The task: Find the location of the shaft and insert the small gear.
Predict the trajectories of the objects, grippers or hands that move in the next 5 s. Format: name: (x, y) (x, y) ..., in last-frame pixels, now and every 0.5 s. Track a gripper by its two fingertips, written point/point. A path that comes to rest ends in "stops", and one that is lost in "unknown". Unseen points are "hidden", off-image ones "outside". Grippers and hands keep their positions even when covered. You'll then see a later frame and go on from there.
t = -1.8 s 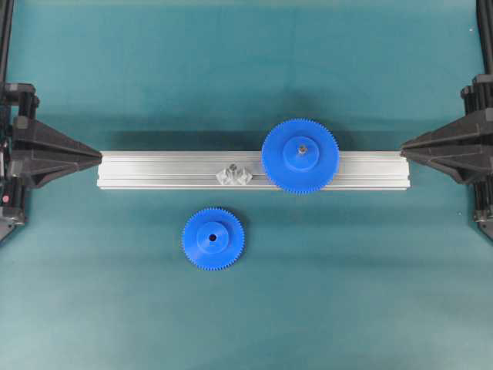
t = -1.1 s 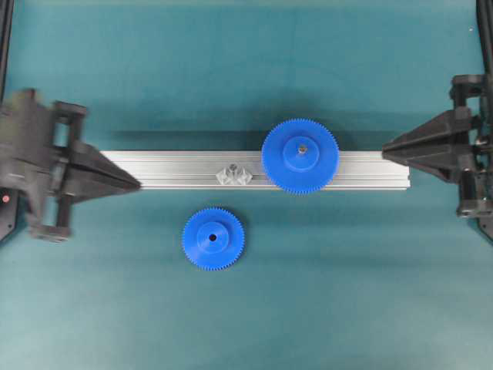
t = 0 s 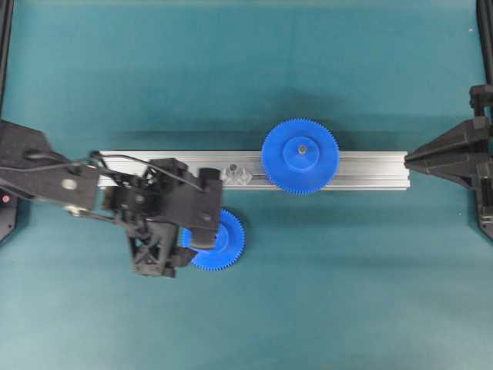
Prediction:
small blue gear: (213, 239) (213, 239) (213, 239) (213, 239) (213, 239) (215, 231) (220, 195) (229, 173) (237, 169) (240, 170) (236, 168)
robot's left gripper: (213, 210)/(205, 261) (227, 214)/(220, 263) (233, 214)/(227, 263) (231, 220)/(225, 268) (232, 223)/(228, 265) (236, 222)/(231, 259) (236, 173)/(232, 212) (252, 145)/(248, 184) (256, 149)/(252, 187) (241, 145)/(238, 181) (233, 143)/(230, 180)
robot's right gripper: (409, 163)/(408, 152) (408, 165)/(408, 153) (410, 165)/(409, 154) (410, 167)/(409, 156) (410, 167)/(410, 155) (412, 166)/(411, 155) (412, 167)/(411, 155) (416, 167)/(415, 156) (419, 164)/(418, 153) stops

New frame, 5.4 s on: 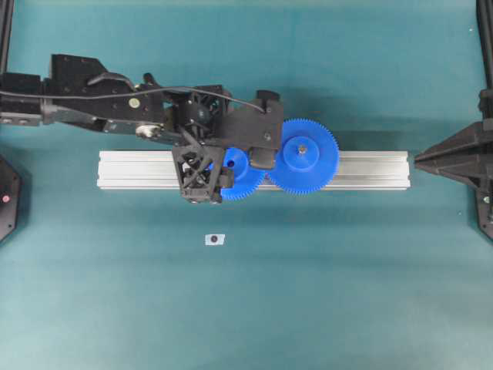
robot's left gripper: (245, 141)/(242, 178) (250, 139)/(247, 177) (252, 139)/(248, 177) (252, 134)/(248, 182) (262, 117)/(259, 169) (252, 132)/(251, 147) (246, 155)/(246, 158) (253, 140)/(253, 144) (216, 165)/(216, 170) (189, 158)/(189, 162) (184, 164)/(184, 168)

